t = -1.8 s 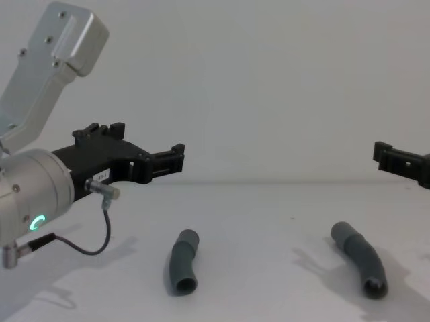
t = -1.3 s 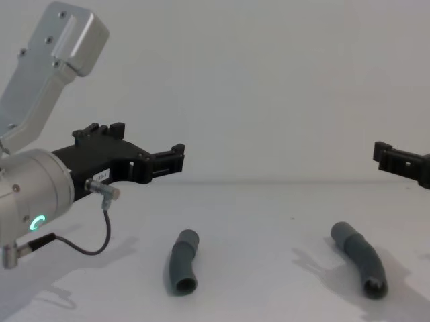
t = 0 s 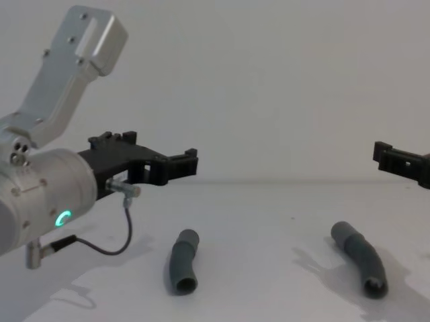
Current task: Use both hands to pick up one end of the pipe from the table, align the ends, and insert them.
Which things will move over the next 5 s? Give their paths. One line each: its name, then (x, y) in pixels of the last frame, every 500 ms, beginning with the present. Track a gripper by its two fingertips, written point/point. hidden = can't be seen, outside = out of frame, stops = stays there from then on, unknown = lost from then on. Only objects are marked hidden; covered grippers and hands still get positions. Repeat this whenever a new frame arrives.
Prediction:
robot's left gripper: (135, 136)/(192, 155) (160, 153)/(219, 169) (161, 166)/(222, 185) (152, 186)/(215, 208) (156, 201)/(219, 218) (156, 214)/(219, 227) (160, 222)/(222, 231) (162, 221)/(223, 225) (163, 226)/(223, 229) (167, 231)/(227, 236) (171, 240)/(230, 245)

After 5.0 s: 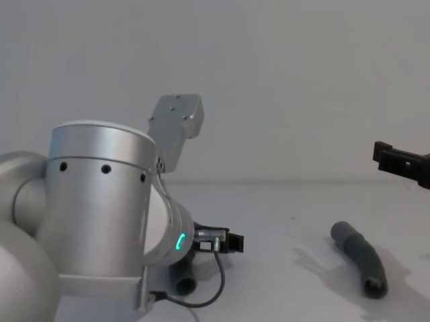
gray corrugated hose with white connector: (183, 259) (188, 260) (192, 261) (195, 259) (191, 233) (184, 191) (178, 173) (172, 175) (160, 191) (155, 201) (160, 203)
robot's left gripper: (171, 240)/(230, 245) (184, 245)/(217, 247) (191, 246)/(211, 247) (191, 246)/(211, 248) (190, 218)/(210, 221) (186, 170)/(205, 174) (191, 150)/(207, 156) (191, 162)/(203, 170) (183, 184)/(190, 194) (179, 194)/(185, 204) (187, 194)/(192, 204)

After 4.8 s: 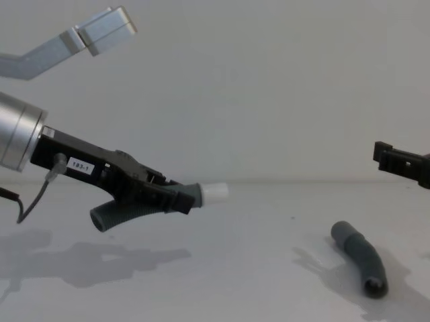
gray corrugated hose with socket: (362, 257) (362, 257) (362, 257) (362, 257) (362, 257) (362, 257) (362, 257) (362, 257) (363, 257) (365, 257) (365, 246)
robot's right gripper: (376, 147)/outside (373, 151)/outside (359, 178)/(420, 172) (344, 218)/(403, 206) (338, 232)/(394, 216) (340, 242)/(396, 226) (341, 244)/(397, 230) (334, 248)/(390, 235) (339, 251)/(377, 241) (352, 256)/(366, 252) (352, 244)/(364, 240)

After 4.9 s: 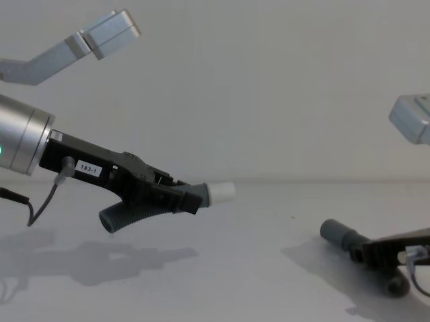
gray corrugated hose with socket: (365, 254) (361, 215) (350, 178) (336, 154) (326, 136) (325, 136) (326, 151) (323, 167) (322, 173) (322, 176) (315, 177)
robot's right gripper: (353, 250)/(365, 247) (347, 212)/(359, 208) (336, 175)/(346, 168) (325, 151)/(333, 142) (318, 138)/(323, 125) (319, 138)/(320, 122) (322, 157)/(320, 139) (314, 174)/(312, 157) (318, 176)/(316, 159) (313, 180)/(311, 164) (305, 180)/(303, 165)

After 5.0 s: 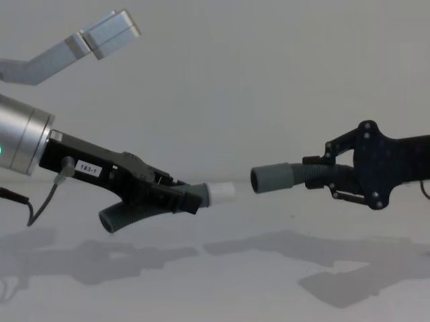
gray corrugated hose with white connector: (166, 203) (166, 203) (168, 201) (171, 201) (175, 202) (179, 203) (183, 199) (186, 199) stops
robot's left gripper: (191, 194)/(197, 204) (191, 194)/(197, 204) (194, 192)/(199, 202) (197, 191)/(203, 200) (200, 193)/(206, 202) (204, 193)/(210, 202) (207, 191)/(213, 200) (210, 189)/(215, 197) stops

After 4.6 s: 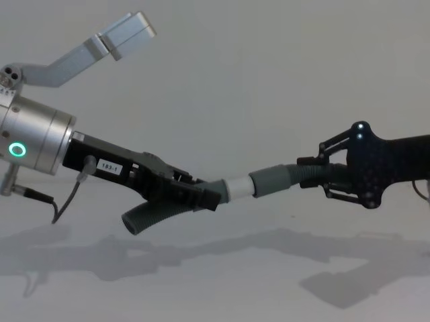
gray corrugated hose with socket: (311, 178) (310, 175) (309, 172) (309, 170) (309, 170) (309, 170) (313, 166) (321, 159) (328, 153) (328, 165) (326, 182)
robot's right gripper: (299, 180)/(297, 165) (298, 175)/(297, 160) (299, 174)/(297, 158) (299, 174)/(297, 158) (299, 173)/(297, 158) (299, 173)/(298, 158) (303, 170)/(301, 154) (322, 167)/(321, 152) (322, 157)/(322, 141) (314, 166)/(314, 149) (314, 188)/(313, 171)

